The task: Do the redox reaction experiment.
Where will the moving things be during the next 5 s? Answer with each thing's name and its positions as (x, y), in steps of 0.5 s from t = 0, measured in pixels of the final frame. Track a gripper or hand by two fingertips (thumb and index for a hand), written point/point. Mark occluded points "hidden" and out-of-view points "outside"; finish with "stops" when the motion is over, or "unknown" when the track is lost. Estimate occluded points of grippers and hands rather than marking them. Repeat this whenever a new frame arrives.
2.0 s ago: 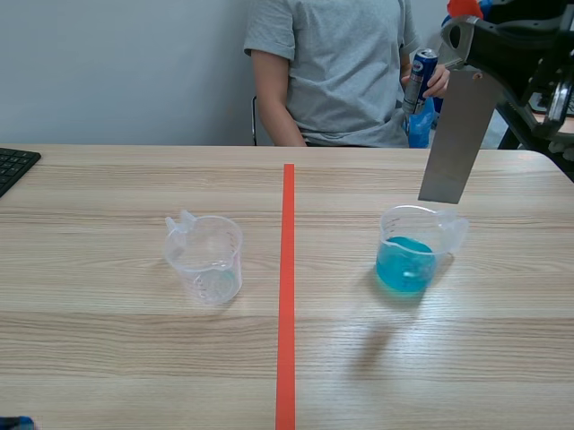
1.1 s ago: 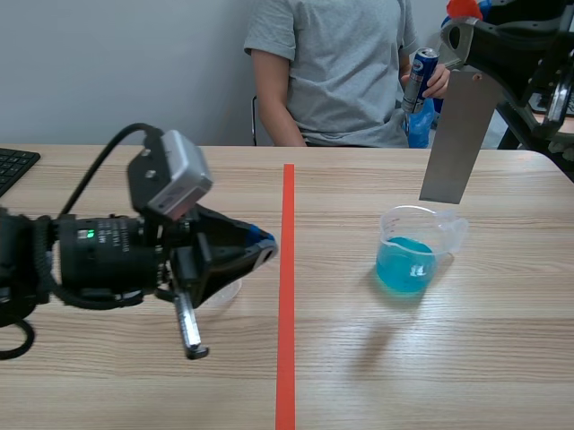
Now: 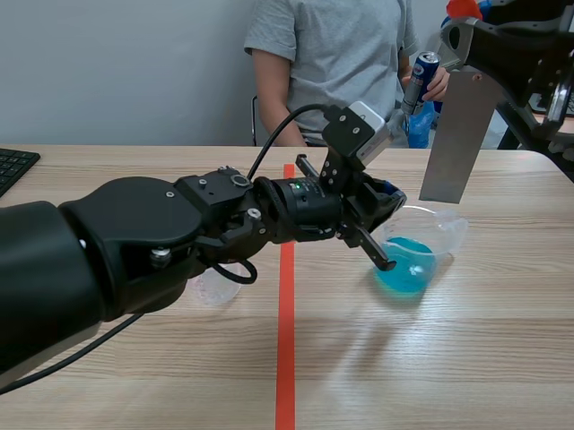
metal strip with red tab: (459, 123) (459, 123) (459, 123) (459, 123) (459, 123) (459, 123) (459, 123) (453, 124) (417, 123) (348, 102) (244, 102)
blue soda can: (420, 83) (422, 80) (428, 75) (427, 75) (424, 76) (424, 80) (424, 79) (423, 78) (422, 78) hidden hidden
hand on the right: (404, 82)/(428, 88) (406, 79)/(431, 85) (414, 71)/(437, 81) (412, 72)/(434, 81) (408, 72)/(431, 81) (409, 74)/(432, 82) (408, 74)/(433, 80) (408, 73)/(434, 78) (408, 72)/(433, 79) (413, 68)/(434, 77) outside
robot's left gripper: (399, 195)/(399, 195) (397, 188)/(397, 188) (397, 189)/(397, 189) (397, 189)/(397, 189) (385, 183)/(385, 183) (262, 181)/(262, 181) (107, 302)/(107, 302) (18, 400)/(18, 400) (21, 425)/(21, 425) outside outside
robot's right gripper: (451, 20)/(452, 18) (451, 20)/(452, 18) (451, 20)/(452, 18) (451, 20)/(452, 18) (451, 20)/(452, 18) (451, 20)/(452, 18) (451, 20)/(452, 18) (451, 20)/(452, 18) (407, 26)/(408, 24) outside outside

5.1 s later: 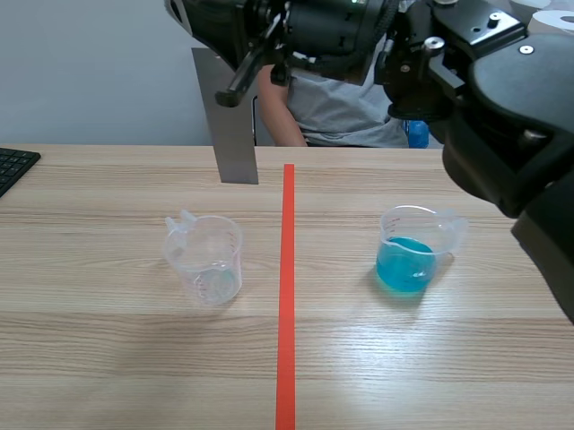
metal strip with red tab: (223, 102) (174, 115) (164, 135) (171, 158) (179, 181) (191, 212) (186, 232) (181, 251) (179, 259) stops
blue soda can: hidden hidden hidden hidden (430, 40) hidden hidden hidden hidden hidden (506, 11)
hand on the right: outside outside outside outside (413, 41)/(439, 28) outside outside outside outside outside (500, 22)/(502, 4)
robot's right gripper: outside outside (93, 31)/(95, 29) (109, 56)/(111, 55) (124, 99)/(125, 98) (145, 148)/(146, 146) (153, 171)/(154, 170) (129, 211)/(149, 172) (88, 252)/(122, 172) (64, 237)/(113, 133) (245, 191)/(295, 114)

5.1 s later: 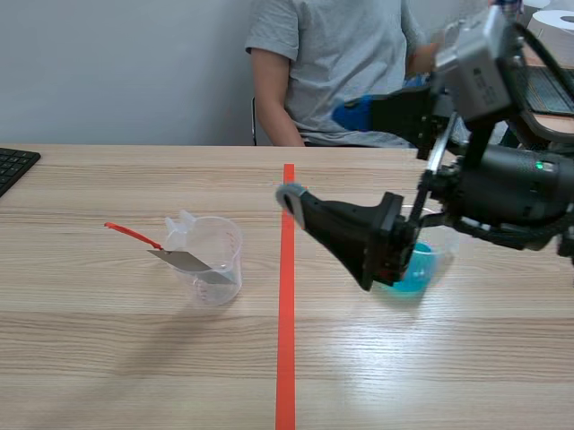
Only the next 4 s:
blue soda can: (506, 11) (515, 20) (523, 27) stops
hand on the left: outside outside outside (223, 120)/(204, 123) (141, 145)/(115, 149) (59, 171)/(26, 175) stops
hand on the right: (500, 22)/(502, 4) (512, 29)/(511, 9) (514, 29)/(508, 10) (474, 18)/(463, 14) (432, 82)/(428, 87) (389, 146)/(394, 159) stops
robot's left gripper: outside outside outside/(44, 328) outside/(65, 226) (42, 188)/(120, 234) (47, 194)/(125, 236) stops
robot's right gripper: (285, 183)/(336, 114) (407, 204)/(473, 148) (435, 263)/(504, 203) (436, 259)/(504, 199) (436, 263)/(504, 203) (436, 265)/(504, 204) stops

